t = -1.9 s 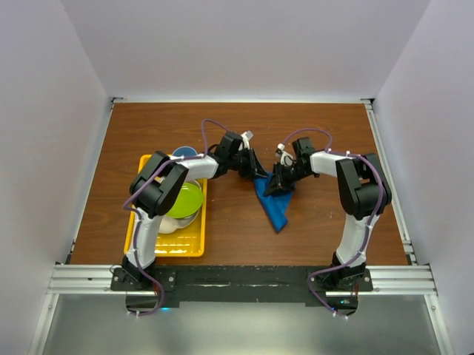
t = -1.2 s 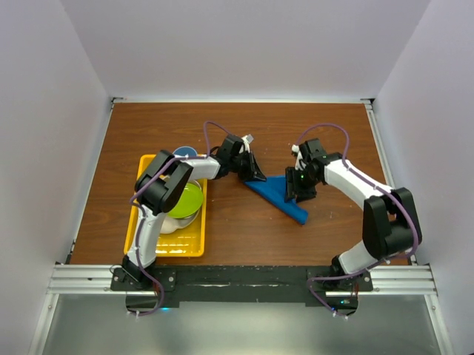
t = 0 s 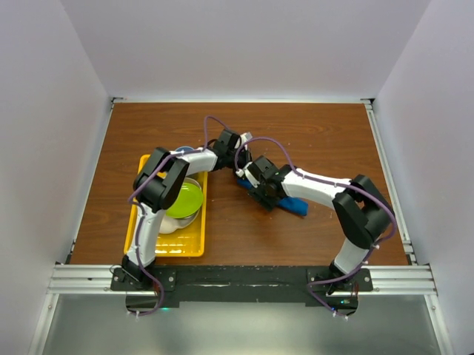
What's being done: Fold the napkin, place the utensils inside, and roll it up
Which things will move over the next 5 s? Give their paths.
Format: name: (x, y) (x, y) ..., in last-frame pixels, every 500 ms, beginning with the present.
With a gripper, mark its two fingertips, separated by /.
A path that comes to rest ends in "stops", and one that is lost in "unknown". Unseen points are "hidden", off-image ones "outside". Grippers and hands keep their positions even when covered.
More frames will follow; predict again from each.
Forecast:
blue cloth napkin: (273, 196) (269, 189) (265, 189) (266, 187) (267, 186) (267, 185) (267, 184) (265, 180) stops
robot's left gripper: (259, 179)/(259, 179) (256, 170)/(258, 170) (249, 142)/(252, 140) (247, 159)/(249, 158) (262, 167)/(264, 166) (259, 168)/(259, 168) (258, 167)/(258, 167) (257, 151)/(260, 150) (240, 131)/(243, 129) (255, 151)/(255, 151) (257, 159)/(257, 159)
robot's right gripper: (270, 205)/(279, 193) (272, 192)/(273, 190) (263, 197)/(264, 197) (258, 193)/(259, 193) (262, 190)/(263, 190) (268, 183)/(276, 184) (276, 203)/(282, 203) (282, 190)/(293, 188) (257, 179)/(267, 175) (268, 178)/(268, 178) (258, 182)/(258, 182)

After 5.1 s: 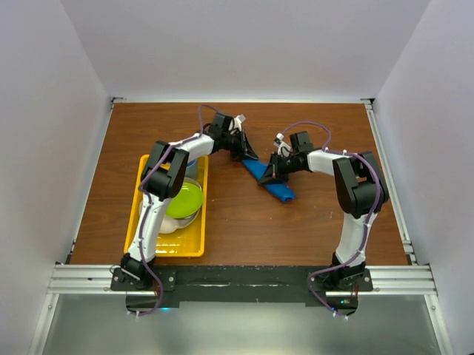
blue cloth napkin: (267, 179) (262, 178) (261, 176) (261, 176) (261, 175) (261, 176) (260, 176) (260, 173) (247, 187) (259, 187) (264, 186)
robot's left gripper: (257, 158)/(257, 158) (254, 156)/(254, 156) (256, 149)/(256, 149) (248, 153)/(248, 153) (235, 130)/(238, 129) (220, 135)/(223, 134) (220, 131)/(222, 130) (220, 130)/(221, 128) (224, 138)/(226, 137) (256, 161)/(257, 161) (259, 166)/(259, 166)
robot's right gripper: (258, 183)/(258, 183) (269, 179)/(269, 179) (272, 191)/(272, 191) (275, 182)/(277, 183) (254, 182)/(267, 172) (257, 185)/(266, 171) (257, 181)/(262, 173) (259, 175)/(259, 175) (246, 188)/(246, 188) (259, 186)/(259, 186) (263, 185)/(264, 186)

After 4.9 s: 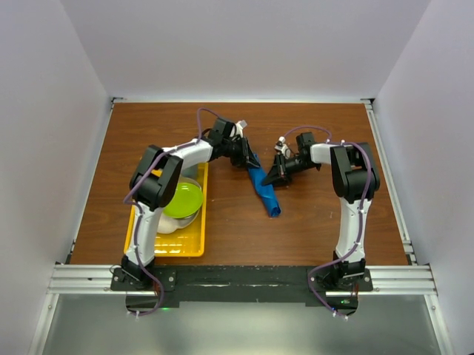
robot's left gripper: (258, 166)/(259, 166) (260, 166)/(261, 166) (260, 161)/(261, 161) (253, 161)/(253, 160) (254, 159)/(255, 159) (251, 155)/(252, 154) (246, 160)/(247, 159) (244, 158)/(245, 157) (239, 147)/(242, 146) (221, 161)/(225, 161) (215, 166)/(219, 165)
robot's right gripper: (263, 185)/(263, 186) (273, 178)/(287, 179) (262, 194)/(283, 186) (269, 195)/(284, 191) (277, 194)/(289, 193) (274, 187)/(291, 184) (279, 195)/(289, 194) (283, 198)/(285, 198) (269, 183)/(290, 179) (252, 178)/(270, 169) (250, 184)/(267, 172)

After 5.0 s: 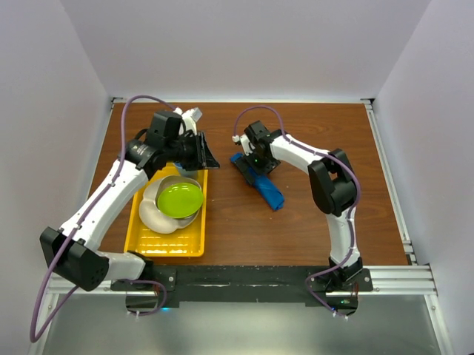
blue cloth napkin: (258, 182) (258, 181) (262, 195) (266, 222) (265, 243) (263, 245) stops
robot's left gripper: (215, 166)/(219, 165) (215, 167)/(218, 166) (214, 168)/(217, 167) (213, 168)/(216, 168) (211, 169)/(215, 169) (211, 168)/(214, 167) (209, 156)/(212, 155) (208, 161)/(211, 161) (208, 162)/(211, 161) (209, 162)/(212, 162) (211, 167)/(214, 166)
robot's right gripper: (250, 184)/(267, 172) (251, 181)/(260, 173) (254, 187)/(258, 180) (261, 235)/(261, 225) (261, 254)/(258, 242) (244, 238)/(245, 209) (259, 210)/(273, 191) (253, 214)/(260, 202) (251, 215)/(254, 210) (253, 214)/(253, 214) (256, 231)/(256, 231)

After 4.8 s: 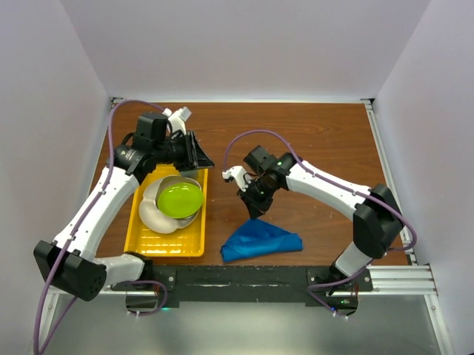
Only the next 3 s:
robot's right gripper: (252, 218)/(252, 218) (257, 235)/(257, 235) (255, 245)/(255, 245) (259, 252)/(259, 252) (258, 255)/(259, 254) (258, 257)/(262, 254) (241, 208)/(249, 200)

